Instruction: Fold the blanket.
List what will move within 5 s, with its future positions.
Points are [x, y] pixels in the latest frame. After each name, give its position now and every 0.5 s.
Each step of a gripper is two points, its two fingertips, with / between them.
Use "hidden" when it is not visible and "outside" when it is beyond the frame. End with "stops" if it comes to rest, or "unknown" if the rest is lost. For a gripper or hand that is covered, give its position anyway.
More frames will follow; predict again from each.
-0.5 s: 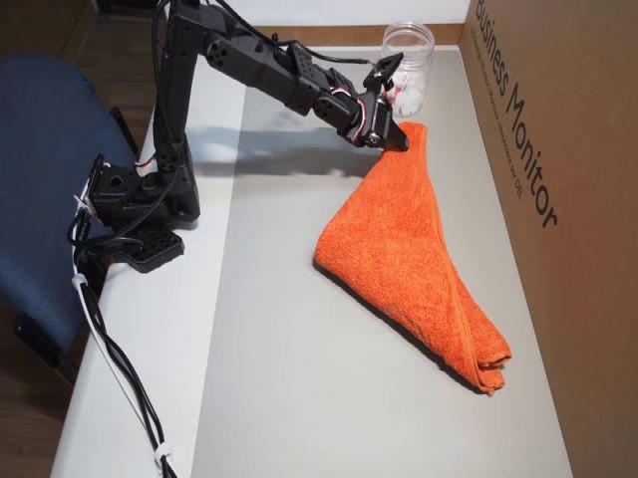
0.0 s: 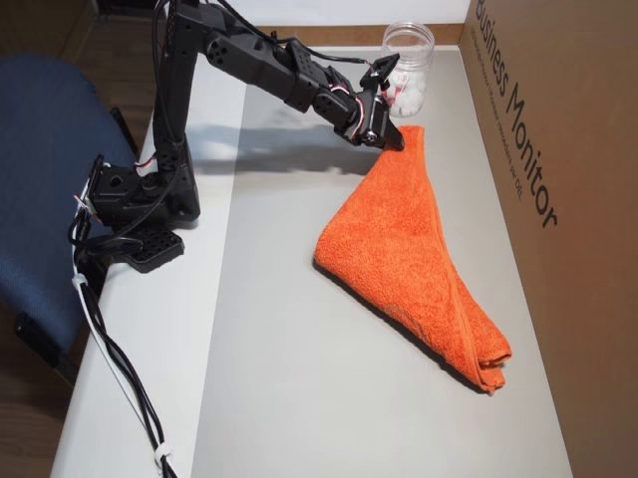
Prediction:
black robot gripper: [401, 150]/[403, 146] [396, 129]/[398, 125] [391, 108]/[394, 104] [398, 88]/[401, 84] [404, 101]/[406, 96] [392, 121]/[394, 116] [371, 131]/[374, 125] [334, 150]/[337, 145] [299, 170]/[302, 166] [273, 185]/[276, 180] [264, 205]/[267, 200]

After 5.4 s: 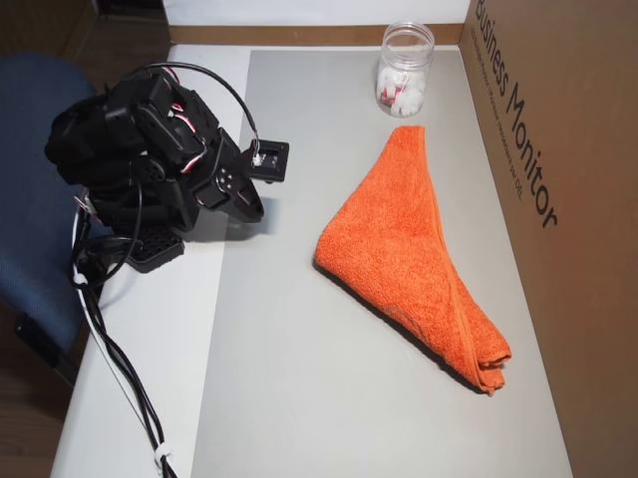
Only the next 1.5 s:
black robot gripper: [259, 221]/[263, 216] [255, 230]/[259, 225] stops

